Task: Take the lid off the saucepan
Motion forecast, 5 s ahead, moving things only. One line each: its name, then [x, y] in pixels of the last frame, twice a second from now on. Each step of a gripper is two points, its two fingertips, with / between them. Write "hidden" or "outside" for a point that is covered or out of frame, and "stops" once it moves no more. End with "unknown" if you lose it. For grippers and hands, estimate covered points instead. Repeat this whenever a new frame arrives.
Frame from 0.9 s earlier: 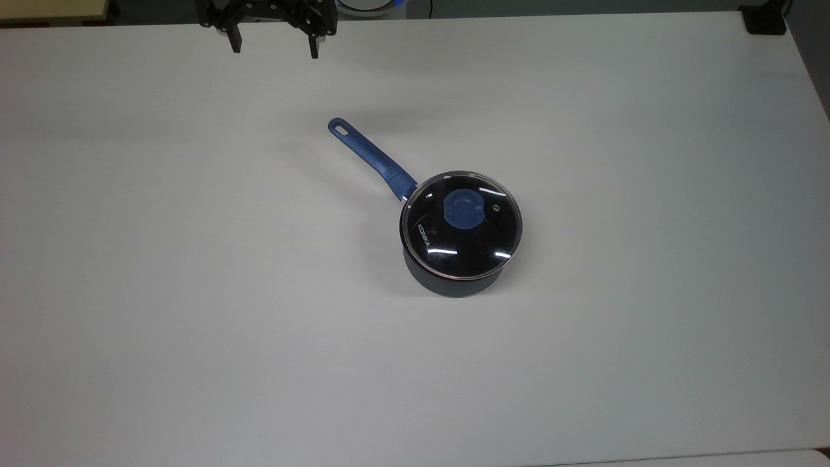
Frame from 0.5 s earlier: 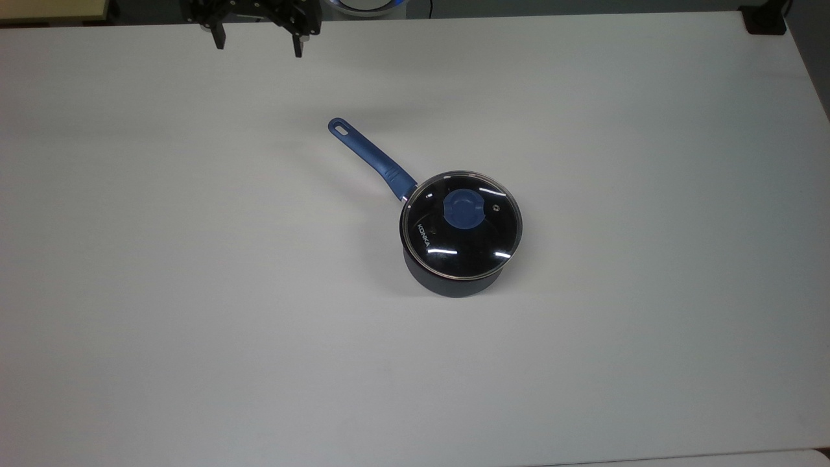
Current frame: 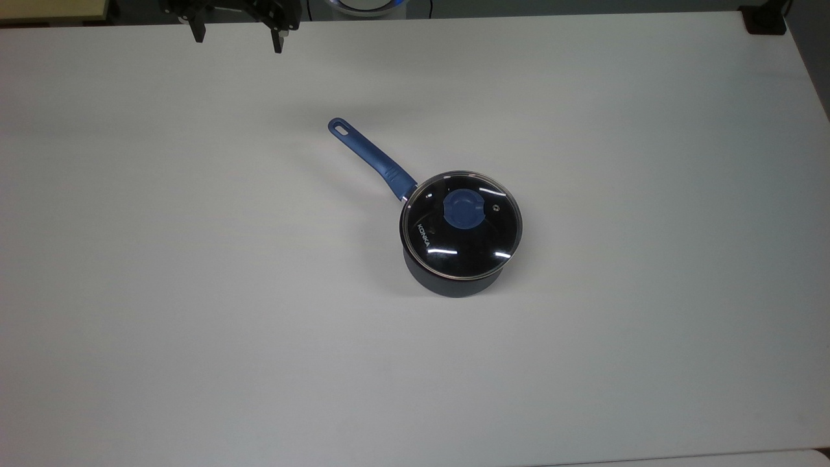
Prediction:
glass lid with blue knob: [462, 224] [462, 224] [462, 224] [462, 224] [462, 224] [462, 224] [468, 224] [465, 225] [424, 228] [338, 230] [270, 243]
gripper: [205, 38]/[276, 47] [210, 41]/[281, 50] [271, 80]/[342, 82] [379, 177]/[445, 181] [451, 197]/[514, 198] [436, 211]/[497, 215] [451, 215]/[496, 217] [449, 217]/[489, 220] [418, 218]/[459, 223] [318, 219]/[359, 227] [247, 231]/[284, 241]

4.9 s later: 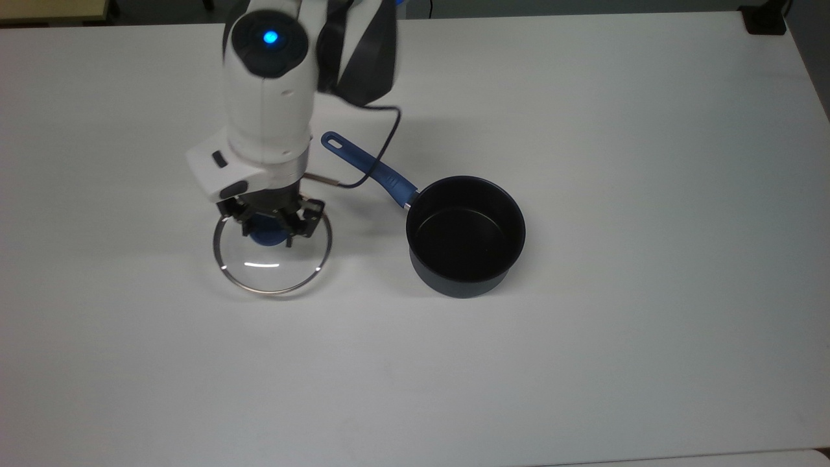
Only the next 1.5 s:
gripper: [254, 228]/[291, 238] [241, 233]/[277, 244] [233, 231]/[289, 247] [240, 170]/[304, 188]

